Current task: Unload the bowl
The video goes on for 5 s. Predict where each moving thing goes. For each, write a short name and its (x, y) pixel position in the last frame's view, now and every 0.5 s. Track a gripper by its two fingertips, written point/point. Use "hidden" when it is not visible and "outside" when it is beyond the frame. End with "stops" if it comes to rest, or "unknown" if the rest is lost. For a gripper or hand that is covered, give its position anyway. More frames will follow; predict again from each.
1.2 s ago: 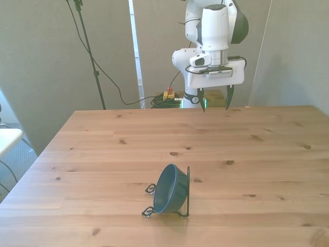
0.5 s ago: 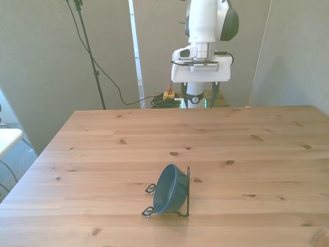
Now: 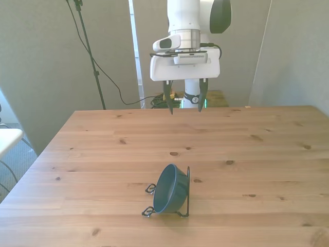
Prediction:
dark blue bowl: (171, 189) (171, 189) (171, 189) (171, 189) (171, 189) (171, 189) (171, 189) (171, 189) (169, 192) (161, 194) (156, 173)
gripper: (173, 111)/(199, 109) (149, 127)/(179, 125) (137, 137)/(168, 134) (143, 151)/(171, 142) (150, 168)/(175, 152) (158, 178)/(181, 159) (162, 180)/(184, 161) (168, 174)/(179, 164) (173, 171)/(175, 170) (168, 179)/(168, 179) (176, 153)/(176, 153)

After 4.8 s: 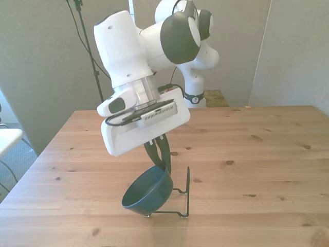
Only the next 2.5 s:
dark blue bowl: (149, 191) (167, 146) (174, 140) (174, 140) (172, 142) (171, 144)
gripper: (168, 172)/(168, 172) (184, 131)/(184, 131) (188, 129)/(188, 129) (185, 132)/(185, 132) (185, 136)/(186, 136) (180, 136)/(188, 136)

